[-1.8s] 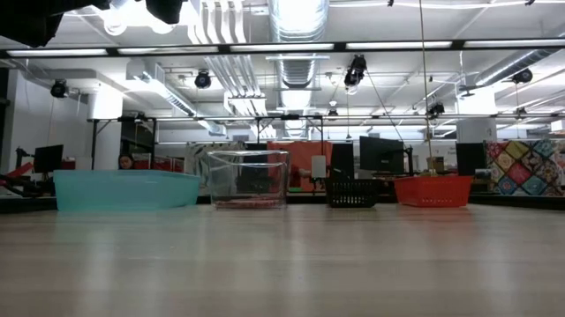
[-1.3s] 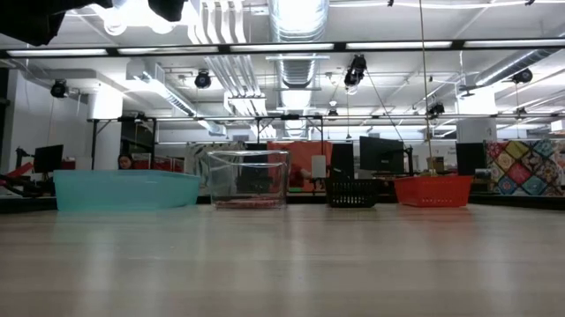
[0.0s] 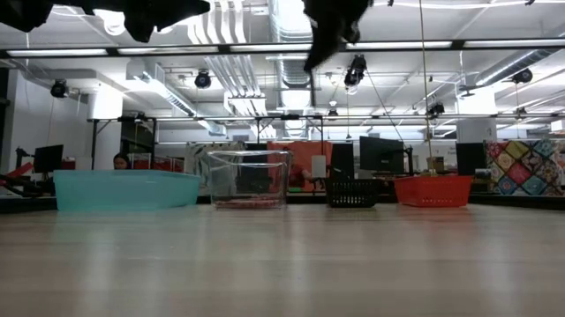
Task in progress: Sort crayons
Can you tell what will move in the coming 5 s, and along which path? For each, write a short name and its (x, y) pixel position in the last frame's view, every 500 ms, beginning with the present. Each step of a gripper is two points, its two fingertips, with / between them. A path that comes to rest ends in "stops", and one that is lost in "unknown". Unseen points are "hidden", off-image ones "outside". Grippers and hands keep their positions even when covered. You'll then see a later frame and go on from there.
black crayon: (312, 79) (350, 179) hidden hidden hidden hidden hidden hidden hidden hidden hidden
robot's left gripper: (208, 4)/outside (209, 12)/outside (209, 13)/outside (205, 8)/outside outside (193, 4)/(193, 3) (191, 29)/(191, 29) (167, 17)/(167, 17) (153, 32)/(153, 32) (147, 48)/(147, 48) (146, 65)/(146, 65)
robot's right gripper: (304, 65)/(304, 65) (340, 147)/(341, 147) (340, 167)/(346, 167) (328, 138)/(334, 140) (303, 89)/(303, 92) (345, 70)/(339, 75) (379, 46)/(373, 51) (397, 37)/(391, 42) (400, 33)/(395, 37) (416, 29)/(411, 33) (441, 24)/(436, 27)

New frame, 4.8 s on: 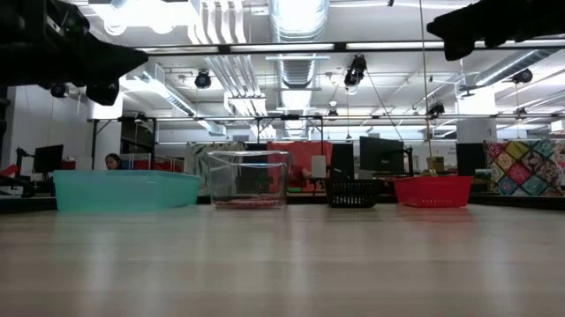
robot's left gripper: (145, 56)/(145, 56) (145, 58)/(145, 58) (146, 62)/(146, 62) (149, 84)/(149, 84) (154, 81)/(154, 81) stops
robot's right gripper: (430, 26)/(425, 29) (458, 34)/(452, 38) (450, 81)/(445, 83) (443, 94)/(439, 95) (438, 104)/(434, 105) stops

